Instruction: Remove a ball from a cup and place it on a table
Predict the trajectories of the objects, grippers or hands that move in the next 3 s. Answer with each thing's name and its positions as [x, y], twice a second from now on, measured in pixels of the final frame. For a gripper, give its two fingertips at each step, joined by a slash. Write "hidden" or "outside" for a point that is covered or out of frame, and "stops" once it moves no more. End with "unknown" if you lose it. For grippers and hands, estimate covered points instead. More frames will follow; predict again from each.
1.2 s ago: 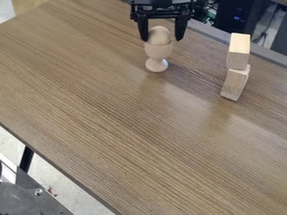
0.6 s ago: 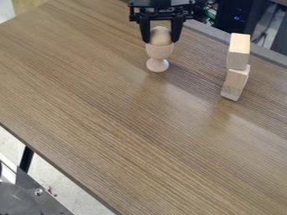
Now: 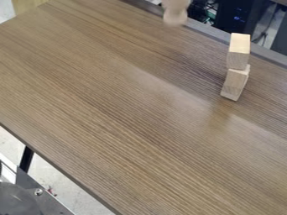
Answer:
wooden ball: hidden hidden hidden hidden [148, 23] [138, 50] [133, 58]
wooden egg cup: [176, 6] [178, 5] [185, 29] [191, 48] stops
black robot gripper: outside outside outside outside [134, 27]/[163, 28] [125, 54]/[152, 55] [119, 62]/[148, 62]

